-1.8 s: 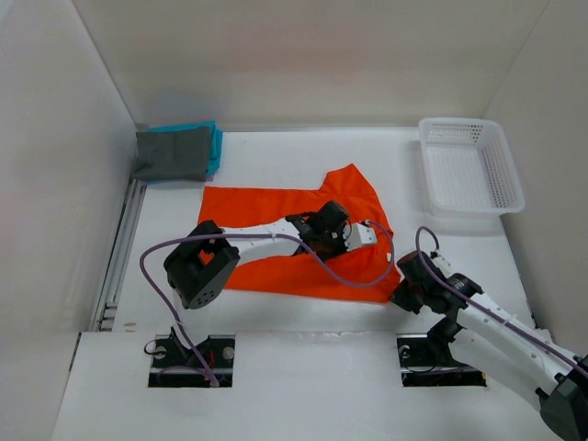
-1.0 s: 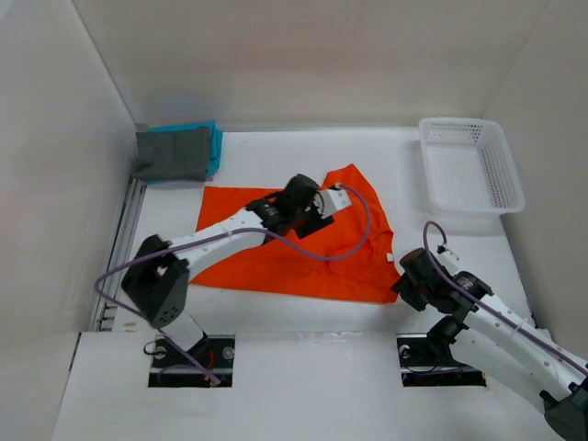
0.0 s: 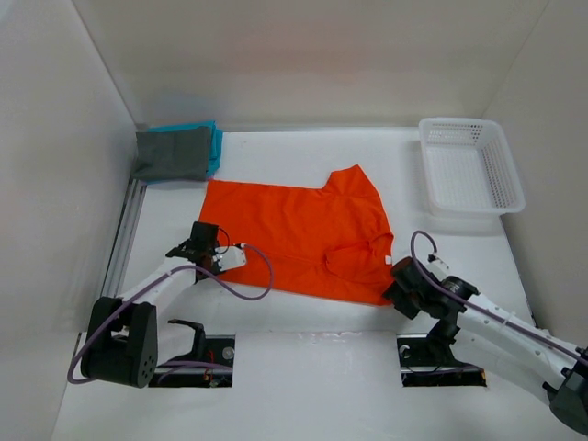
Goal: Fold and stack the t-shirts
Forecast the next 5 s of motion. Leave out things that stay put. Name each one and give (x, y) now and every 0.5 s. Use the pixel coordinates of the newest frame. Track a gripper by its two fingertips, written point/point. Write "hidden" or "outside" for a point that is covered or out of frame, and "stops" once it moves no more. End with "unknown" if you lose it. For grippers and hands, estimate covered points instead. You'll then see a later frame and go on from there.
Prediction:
orange t-shirt: (301, 238) (299, 240) (293, 259) stops
robot's left gripper: (190, 258)/(193, 270) (191, 268)/(191, 271) (181, 287)/(183, 299) (156, 250)/(170, 276) (163, 211)/(185, 219) (172, 203)/(192, 204) (178, 200)/(198, 201) (190, 202)/(208, 203) (203, 205)/(208, 205) (198, 209)/(213, 209) (208, 217)/(211, 217)
robot's right gripper: (383, 295)/(394, 305) (381, 299)/(381, 299) (387, 317)/(394, 322) (376, 259)/(396, 270) (355, 166)/(374, 168) (345, 183)/(361, 184) (346, 187)/(346, 187) (345, 187)/(345, 187) (348, 193)/(348, 193) stops

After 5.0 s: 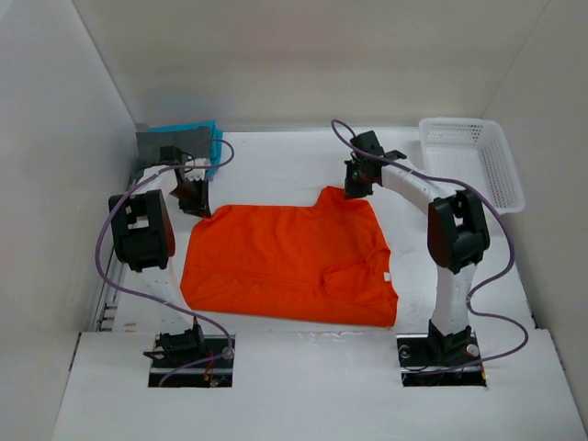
orange t-shirt: (293, 260) (290, 263) (289, 269) (287, 274) stops
robot's left gripper: (206, 216)/(211, 216) (202, 212)/(204, 212) (200, 240)/(202, 242) (194, 232)/(196, 234) (187, 244)/(195, 251) (182, 240)/(194, 253) (170, 248)/(183, 271) (166, 203)/(192, 227) (321, 219)/(323, 237) (339, 236)/(341, 260) (339, 231)/(346, 254)
robot's right gripper: (346, 198)/(346, 198) (353, 212)/(353, 212) (368, 260)/(368, 260) (366, 264)/(366, 264) (365, 278)/(365, 278) (365, 280)/(365, 280) (365, 281)/(365, 281) (365, 281)/(365, 281) (363, 268)/(363, 268) (367, 279)/(374, 282) (364, 271)/(375, 277)

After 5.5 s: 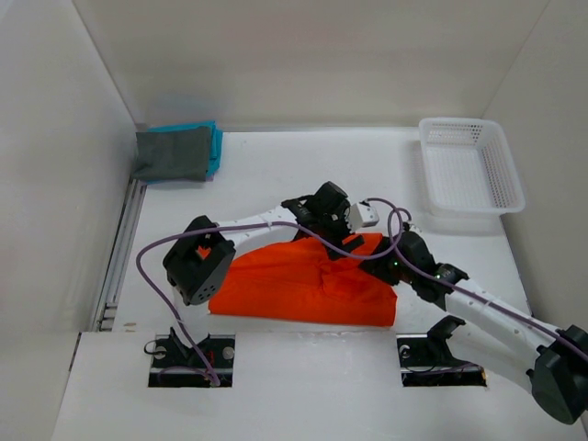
robot's left gripper: (340, 234)/(348, 256) (338, 240)/(345, 264) (334, 241)/(339, 268) (337, 236)/(342, 264) (338, 238)/(344, 265) (325, 230)/(332, 255) (304, 222)/(311, 249) (315, 226)/(324, 255) (326, 251)/(331, 266) (322, 255)/(323, 258) (319, 250)/(321, 254)
robot's right gripper: (359, 265)/(369, 270) (364, 273)/(364, 273) (366, 271)/(366, 271) (366, 270)/(366, 270) (365, 268)/(365, 268) (367, 271)/(367, 271) (369, 274)/(369, 274) (369, 275)/(369, 275) (369, 274)/(369, 274) (367, 281)/(367, 281) (364, 291)/(364, 291)

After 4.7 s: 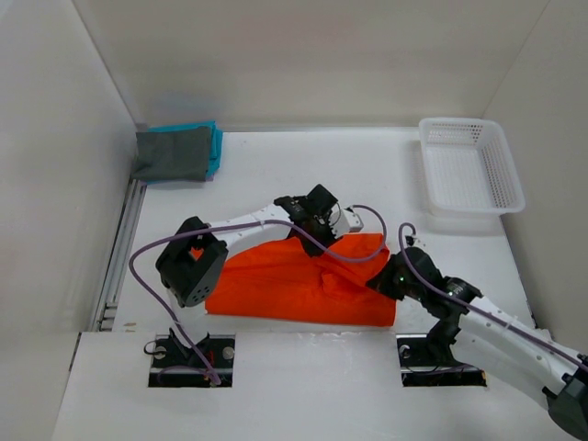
robot's left gripper: (321, 253)/(322, 255) (317, 253)/(319, 257) (313, 254)/(315, 260) (307, 256)/(310, 269) (293, 253)/(296, 274) (299, 229)/(308, 248) (308, 255)/(316, 272) (305, 259)/(312, 280) (290, 213)/(304, 241) (182, 223)/(207, 235) (174, 235)/(200, 245)
robot's right gripper: (367, 283)/(367, 283) (362, 295)/(362, 295) (363, 284)/(363, 284) (356, 303)/(358, 303) (357, 270)/(357, 270) (342, 282)/(342, 282) (343, 300)/(343, 300) (345, 298)/(345, 298) (383, 246)/(398, 255) (375, 253)/(388, 258) (374, 243)/(374, 243)

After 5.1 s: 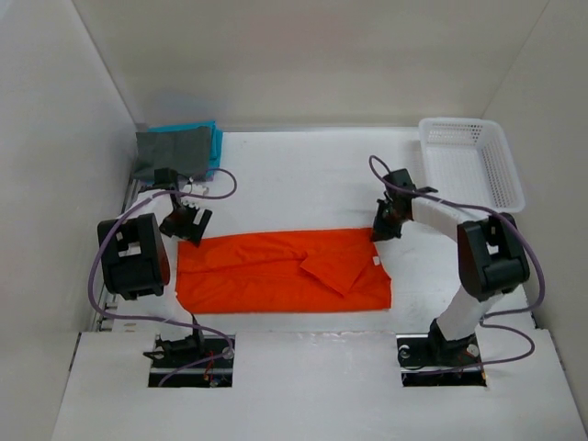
orange t-shirt: (283, 271) (280, 244) (279, 239) (278, 238) (277, 221) (274, 202) (275, 203) (276, 203) (276, 204) (277, 209) (281, 216)
robot's left gripper: (172, 235)/(198, 245) (159, 232)/(188, 239) (167, 236)/(195, 244) (169, 237)/(196, 245) (169, 238)/(197, 246) (191, 240)/(217, 250) (191, 244)/(216, 255) (201, 251)/(225, 263) (186, 236)/(214, 249) (215, 239)/(225, 267) (235, 272)/(220, 297)
robot's right gripper: (372, 239)/(372, 239) (339, 155)/(365, 160) (367, 211)/(395, 218) (371, 223)/(383, 229) (364, 195)/(364, 195) (348, 149)/(366, 155) (313, 221)/(341, 219) (289, 269)/(308, 268) (278, 276)/(288, 280) (293, 290)/(293, 290) (300, 303)/(300, 303)

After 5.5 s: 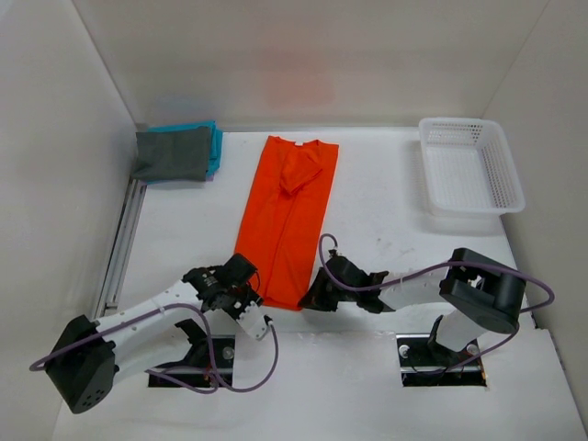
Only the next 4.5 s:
orange t-shirt: (286, 223) (288, 227) (291, 230) (293, 233) (293, 234) (293, 226) (293, 211) (294, 199) stops
robot's left gripper: (243, 291)/(236, 299) (250, 298)/(248, 300) (262, 306)/(247, 326) (259, 298)/(246, 316) (257, 311)/(253, 316) (259, 293)/(257, 296) (260, 234)/(261, 238) (259, 207)/(260, 210) (261, 200)/(262, 203) (248, 177)/(255, 188)
robot's right gripper: (299, 304)/(299, 304) (307, 309)/(307, 309) (328, 309)/(335, 312) (328, 310)/(337, 313) (323, 318)/(327, 319) (326, 308)/(326, 308) (324, 245)/(324, 245) (325, 210)/(325, 210) (327, 210)/(327, 210) (338, 194)/(347, 199)

